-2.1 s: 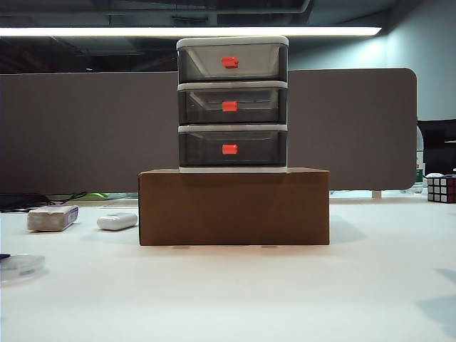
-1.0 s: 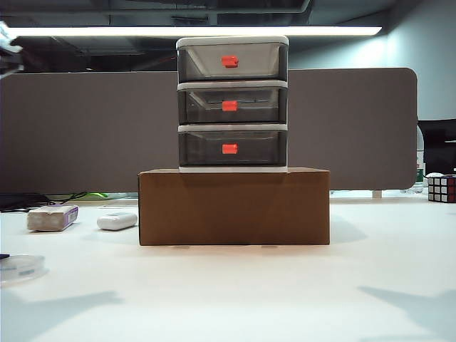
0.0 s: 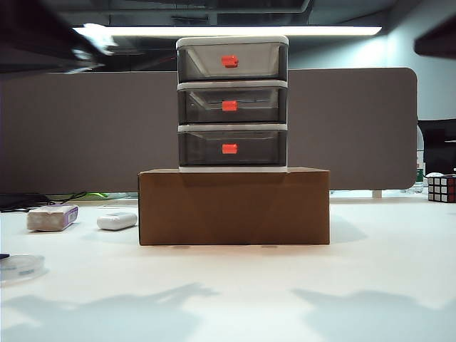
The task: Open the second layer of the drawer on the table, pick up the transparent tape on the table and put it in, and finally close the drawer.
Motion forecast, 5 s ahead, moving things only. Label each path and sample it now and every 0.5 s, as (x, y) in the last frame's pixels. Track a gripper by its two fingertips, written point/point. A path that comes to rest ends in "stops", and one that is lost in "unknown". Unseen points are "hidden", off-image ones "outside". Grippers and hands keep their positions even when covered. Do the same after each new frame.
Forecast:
robot's left gripper: (97, 56)/(99, 55) (175, 80)/(178, 79) (188, 62)/(190, 61) (206, 100)/(226, 97) (213, 94)/(234, 90) (210, 107)/(252, 101) (217, 106)/(255, 103) (215, 107)/(244, 104) (217, 107)/(242, 105) (229, 106)/(239, 105) (235, 105)/(238, 105)
robot's right gripper: (422, 41)/(422, 41) (352, 12)/(352, 12) outside outside outside (243, 10)/(243, 10) (244, 11)/(244, 11) (256, 32)/(256, 32) (255, 40)/(255, 40) stops

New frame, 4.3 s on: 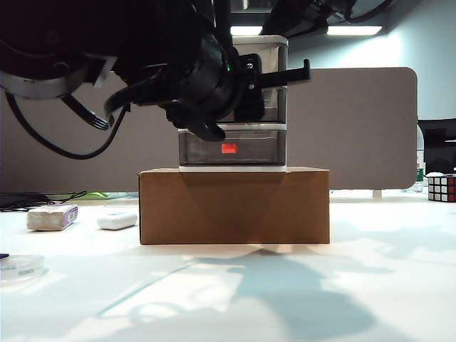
translucent middle drawer with red handle: (232, 106) (236, 105) (239, 103) (244, 101) (254, 97) (259, 95) stops
robot's left gripper: (225, 107)/(243, 105) (233, 106)/(236, 106) (241, 102)/(244, 102) (250, 97)/(253, 97) (270, 87)/(274, 87) (285, 65)/(289, 64) outside outside outside outside outside
robot's right gripper: (256, 40)/(256, 40) (256, 40)/(256, 40) (255, 43)/(255, 43) (255, 44)/(255, 44) (255, 44)/(255, 44) (255, 44)/(255, 44) (260, 1)/(260, 1) outside outside outside outside

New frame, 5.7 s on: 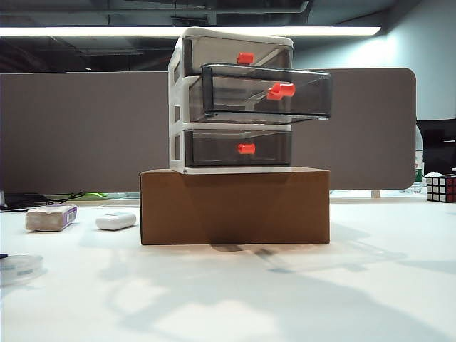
transparent tape roll with dark cutter: (17, 268) (17, 268) (17, 268) (17, 268) (16, 269) (12, 271) (10, 260) (52, 144) (129, 58) (225, 22) (254, 48)
robot's left gripper: outside outside/(9, 260) (1, 262)/(40, 277) (14, 263)/(50, 273) (9, 266)/(40, 284) (14, 272)/(31, 286) (20, 260)/(33, 272) (70, 147)/(84, 154) (151, 1)/outside (237, 10)/(256, 14) (262, 33)/(282, 39)

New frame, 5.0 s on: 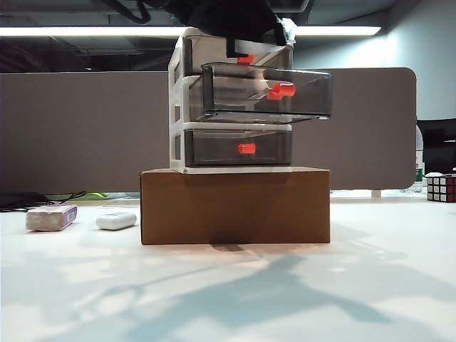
transparent tape roll with dark cutter: (254, 45) (249, 88) (249, 88) (251, 88) (258, 88) (254, 90) (254, 90) (254, 90) (255, 91) (252, 91) (249, 91)
robot's left gripper: (261, 32)/(281, 39) (256, 34)/(289, 45) (236, 33)/(266, 46) (228, 49)/(245, 60) (234, 56)/(252, 70) (242, 12)/(261, 25) (236, 31)/(250, 46) (243, 49)/(257, 66) (256, 47)/(272, 64) outside (261, 41)/(263, 39)

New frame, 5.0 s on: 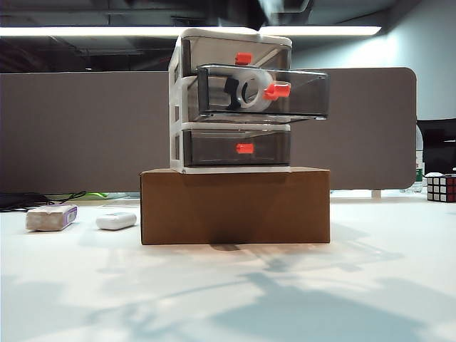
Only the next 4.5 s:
translucent middle drawer with red handle: (257, 95) (244, 100) (232, 105) (227, 107) stops
transparent tape roll with dark cutter: (250, 90) (230, 96) (214, 104) (209, 107) stops
robot's left gripper: (259, 27)/(261, 25) (253, 89)/(255, 90) (217, 80)/(219, 81) (202, 84)/(204, 84) (81, 33)/(83, 33) (72, 113)/(74, 113) (7, 107)/(9, 106) outside outside outside
robot's right gripper: outside outside outside outside outside (438, 72)/(438, 72) outside outside outside outside

